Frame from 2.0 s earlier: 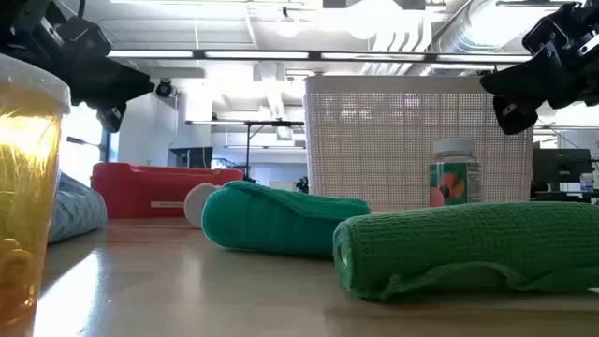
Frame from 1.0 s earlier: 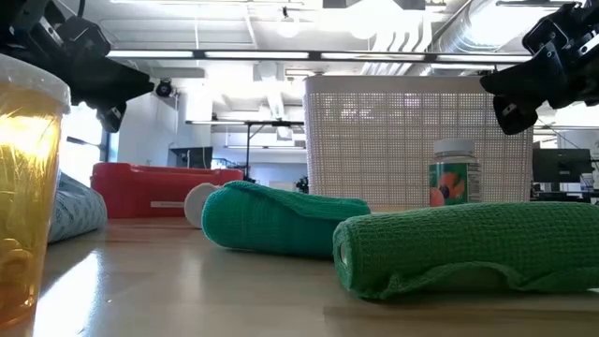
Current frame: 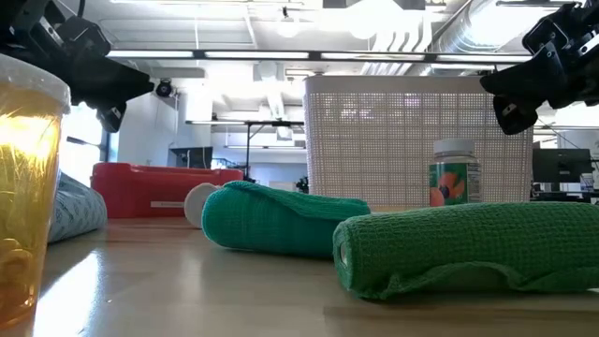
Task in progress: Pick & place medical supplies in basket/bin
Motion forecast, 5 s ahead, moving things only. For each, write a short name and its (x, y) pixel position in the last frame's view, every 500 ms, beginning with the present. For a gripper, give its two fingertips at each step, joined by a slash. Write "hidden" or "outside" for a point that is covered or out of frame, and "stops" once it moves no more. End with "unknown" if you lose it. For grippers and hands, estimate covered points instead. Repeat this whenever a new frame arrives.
white mesh basket: (419, 142) (419, 142) (419, 142) (421, 139) (426, 131) (439, 134) stops
vitamin bottle with green label: (455, 182) (455, 182) (455, 182) (456, 181) (458, 181) (474, 180) (479, 180) stops
robot's left gripper: (155, 92)/(150, 82) (156, 91)/(151, 80) (166, 59)/(162, 47) outside outside outside outside outside outside outside outside
robot's right gripper: (480, 85)/(480, 85) (480, 85)/(480, 85) (480, 85)/(480, 85) (480, 85)/(480, 85) (468, 28)/(468, 28) outside outside outside (412, 22)/(410, 31) (417, 67)/(414, 74) (399, 89)/(399, 92)

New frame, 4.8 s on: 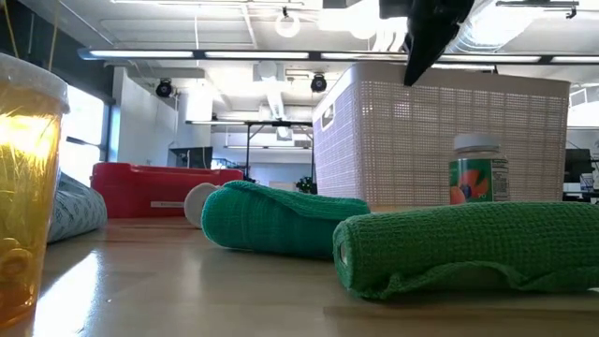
robot's left gripper: outside outside outside outside (209, 54)/(214, 49) (181, 111)/(191, 108) (179, 141)/(192, 144) (193, 165)/(202, 172) (187, 179)/(192, 189) (171, 193)/(174, 200) (191, 187)/(194, 190)
robot's right gripper: (407, 87)/(406, 91) (389, 89)/(391, 92) (398, 96)/(400, 98) (395, 86)/(397, 92) (390, 24)/(395, 42) outside outside outside outside outside outside

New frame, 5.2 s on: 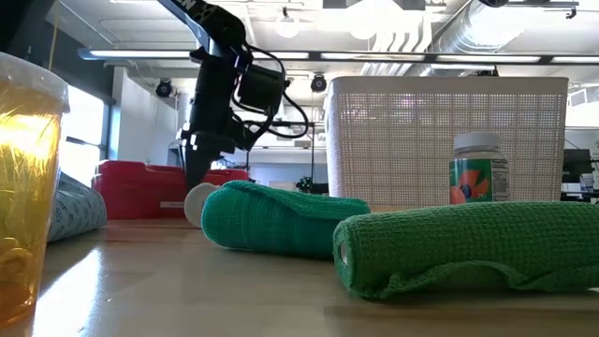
white mesh basket: (446, 142) (446, 142) (446, 142) (446, 142) (446, 142) (446, 142) (446, 142) (446, 142) (444, 142) (440, 142) (433, 142)
red first aid case: (170, 191) (171, 182) (212, 124) (266, 89) (321, 54) (369, 35) (386, 81) (394, 114) (396, 139) (396, 161) (395, 172)
robot's left gripper: (191, 187)/(194, 190) (184, 175)/(185, 177) (222, 112)/(224, 112) (277, 35)/(281, 32) outside outside (397, 71)/(402, 69) (397, 103)/(402, 102) (400, 111)/(404, 107) (385, 129)/(389, 125) (378, 132)/(386, 128)

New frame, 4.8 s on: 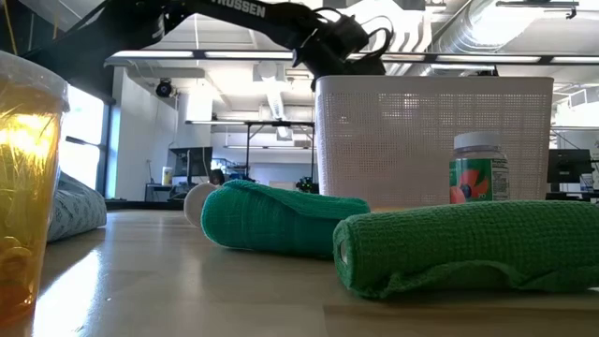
red first aid case: (395, 170) (395, 174) (395, 174) (395, 174) (395, 174) (395, 174) (395, 174) (395, 174) (395, 174) (395, 174) (407, 174)
robot's left gripper: (379, 131)/(386, 128) (373, 106)/(382, 99) (347, 18)/(352, 8) outside outside outside outside outside outside outside outside
robot's right gripper: outside outside outside (366, 47)/(373, 57) (370, 63)/(377, 69) (386, 103)/(393, 110) (357, 129)/(368, 139) (345, 151)/(351, 155) (339, 165)/(341, 166) (348, 177)/(348, 177) (379, 174)/(379, 174)

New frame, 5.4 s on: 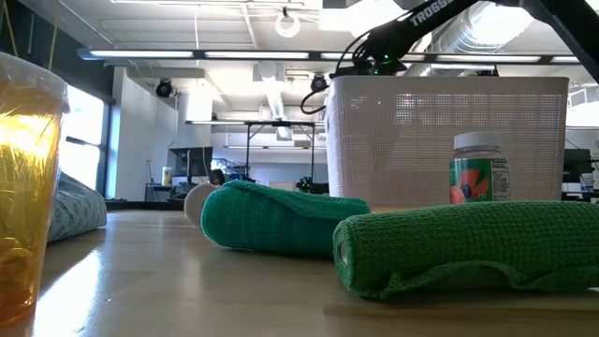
robot's right gripper: (383, 174)/(384, 173) (379, 148)/(382, 149) (385, 58)/(394, 70) (455, 2)/(466, 21) outside outside outside outside outside outside outside

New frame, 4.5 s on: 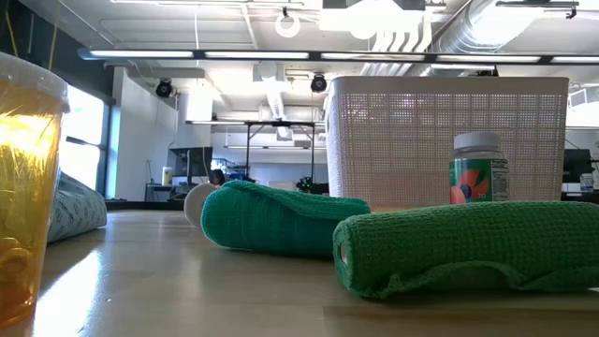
robot's right gripper: outside outside outside (366, 26)/(377, 35) (346, 110)/(357, 113) (342, 142)/(353, 143) (343, 143)/(358, 143) (362, 130)/(377, 135) (363, 131)/(375, 136) (375, 165)/(389, 168) (378, 177)/(392, 177)

